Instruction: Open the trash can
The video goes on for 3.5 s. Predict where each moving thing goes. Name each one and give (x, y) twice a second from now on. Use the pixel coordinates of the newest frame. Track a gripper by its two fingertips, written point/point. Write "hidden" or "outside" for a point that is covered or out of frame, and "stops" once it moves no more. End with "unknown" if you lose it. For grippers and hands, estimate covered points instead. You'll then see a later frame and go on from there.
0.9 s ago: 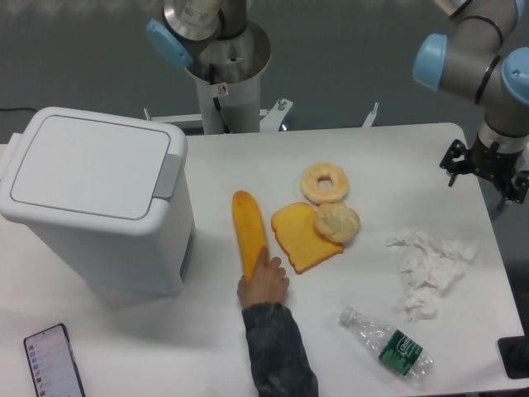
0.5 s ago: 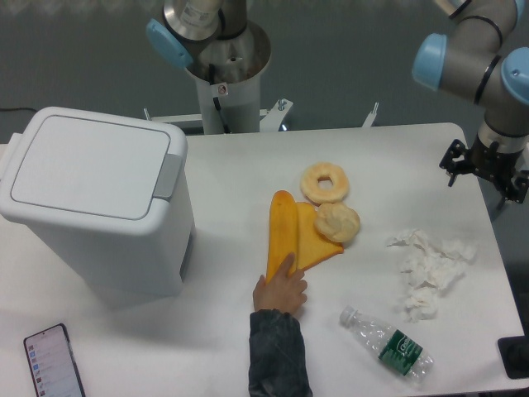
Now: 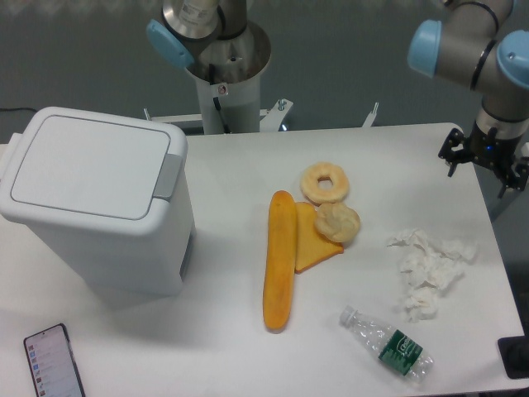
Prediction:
white trash can lid: (91, 167) (91, 167) (91, 167) (91, 167) (91, 167) (91, 167) (64, 143) (32, 126)
gripper: (503, 197)/(457, 177) (488, 183)/(437, 168) (396, 176)/(376, 173) (263, 179)/(259, 179) (215, 181)/(211, 181) (181, 177)/(178, 176) (181, 182)/(178, 181) (197, 182)/(178, 176)

